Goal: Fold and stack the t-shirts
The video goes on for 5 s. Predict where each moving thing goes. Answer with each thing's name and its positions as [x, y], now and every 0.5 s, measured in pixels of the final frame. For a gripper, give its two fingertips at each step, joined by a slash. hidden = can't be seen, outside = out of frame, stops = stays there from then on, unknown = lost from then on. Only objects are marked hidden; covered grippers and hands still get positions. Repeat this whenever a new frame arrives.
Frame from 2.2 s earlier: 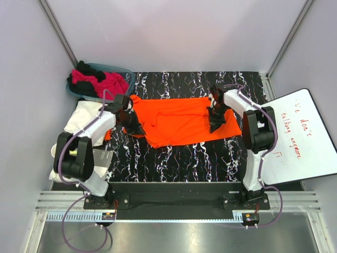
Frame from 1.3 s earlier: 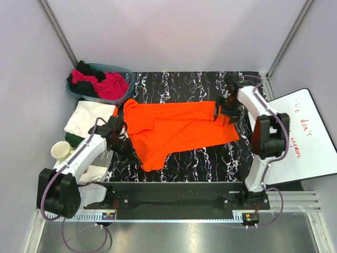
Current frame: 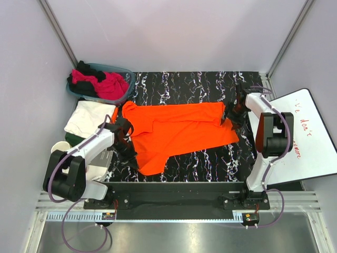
robot's right gripper: [221, 125]/[231, 129] [218, 121]/[224, 124] [216, 121]/[228, 126] [217, 119]/[227, 124] [216, 119]/[224, 123] [218, 121]/[218, 121] [222, 114]/[222, 114] [224, 114]/[224, 114] [220, 114]/[235, 120] [229, 137]/[244, 145] [234, 142]/[243, 148]

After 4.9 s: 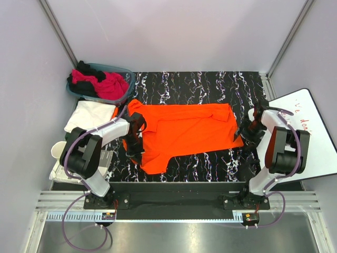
orange t-shirt: [176, 132] [176, 132] [176, 129] [175, 124] [176, 123] [178, 121] stops
robot's left gripper: [141, 164]/[141, 164] [140, 162]/[140, 162] [143, 142]/[143, 142] [138, 128]/[138, 128] [136, 120]/[136, 120] [140, 109]/[140, 109] [135, 106]/[150, 99] [148, 131]/[160, 128] [155, 128]/[165, 125] [159, 124]/[159, 124] [158, 106]/[158, 106]
robot's right gripper: [234, 141]/[245, 149] [236, 147]/[236, 147] [236, 136]/[236, 136] [233, 124]/[233, 124] [225, 120]/[226, 120] [219, 116]/[232, 124] [220, 118]/[233, 125] [223, 108]/[237, 116] stops

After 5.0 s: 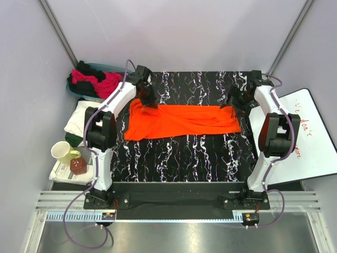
orange t-shirt: [177, 120] [177, 119] [177, 120] [180, 121] [186, 123] [189, 124] [190, 124] [189, 125] [182, 127] [170, 132] [170, 131]
robot's left gripper: [157, 107]/[157, 107] [152, 103]/[167, 97] [148, 118]/[155, 116] [153, 130]/[153, 130] [150, 123]/[150, 123] [159, 113]/[159, 113] [195, 127]/[195, 127] [200, 149]/[200, 149] [185, 156]/[185, 156] [151, 160]/[151, 160] [154, 142]/[154, 142]
robot's right gripper: [221, 108]/[235, 116] [221, 112]/[236, 119] [204, 103]/[204, 103] [203, 110]/[203, 110] [211, 124]/[211, 124] [199, 135]/[199, 135] [201, 103]/[201, 103] [203, 111]/[203, 111] [208, 109]/[208, 109] [198, 107]/[198, 107] [170, 105]/[170, 105]

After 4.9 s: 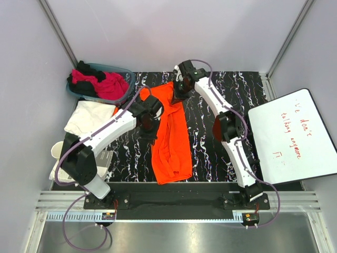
orange t-shirt: [170, 131] [170, 130] [176, 130] [178, 130] stops
robot's left gripper: [154, 144]/[154, 144] [155, 139]/[155, 139] [154, 142]/[154, 142] [155, 142]/[155, 142] [145, 139]/[162, 141] [130, 138]/[147, 137] [124, 141]/[141, 138] [124, 142]/[140, 139] [124, 142]/[140, 140] [124, 143]/[141, 140] [127, 144]/[143, 141]
robot's right gripper: [172, 104]/[172, 104] [173, 108]/[173, 108] [186, 107]/[186, 107] [195, 105]/[195, 105] [177, 121]/[192, 119] [168, 153]/[174, 151] [167, 165]/[173, 163] [168, 174]/[171, 173] [166, 168]/[166, 168] [175, 171]/[175, 171] [172, 170]/[189, 163]

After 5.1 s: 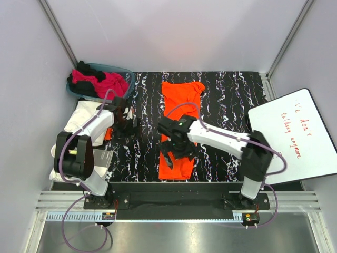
orange t-shirt: [180, 129] [180, 129] [180, 128] [179, 127] [180, 125] [181, 122] [183, 119] [183, 116] stops
robot's left gripper: [127, 145]/[143, 141] [144, 159]/[157, 155] [156, 169]/[163, 165] [160, 177]/[165, 174] [161, 172]/[161, 172] [164, 151]/[164, 151] [169, 126]/[169, 126] [159, 123]/[174, 119] [157, 123]/[173, 120] [162, 124]/[172, 123] [169, 122]/[175, 121]
robot's right gripper: [172, 167]/[189, 160] [196, 151]/[213, 156] [188, 161]/[198, 168] [181, 166]/[189, 172] [183, 171]/[183, 171] [188, 165]/[188, 165] [193, 142]/[193, 142] [195, 134]/[195, 134] [188, 111]/[200, 118] [192, 113]/[202, 118] [191, 120]/[199, 126]

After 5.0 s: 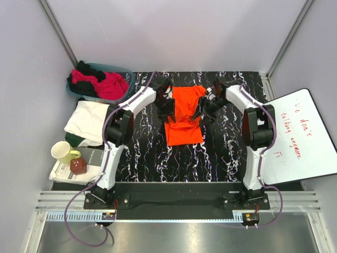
robot's left gripper: [169, 122]/[175, 122] [174, 120]/[174, 120] [169, 112]/[169, 112] [158, 116]/[172, 112] [156, 118]/[171, 115] [155, 120]/[170, 118] [153, 124]/[168, 122] [150, 131]/[165, 130] [153, 135]/[167, 132] [166, 135]/[166, 135] [164, 138]/[164, 138]
robot's right gripper: [191, 120]/[199, 126] [192, 120]/[194, 122] [190, 115]/[191, 115] [192, 109]/[193, 109] [188, 103]/[188, 103] [185, 126]/[185, 126] [186, 122]/[186, 122] [189, 120]/[193, 121] [191, 146]/[199, 151] [189, 141]/[193, 144] [192, 141]/[192, 141]

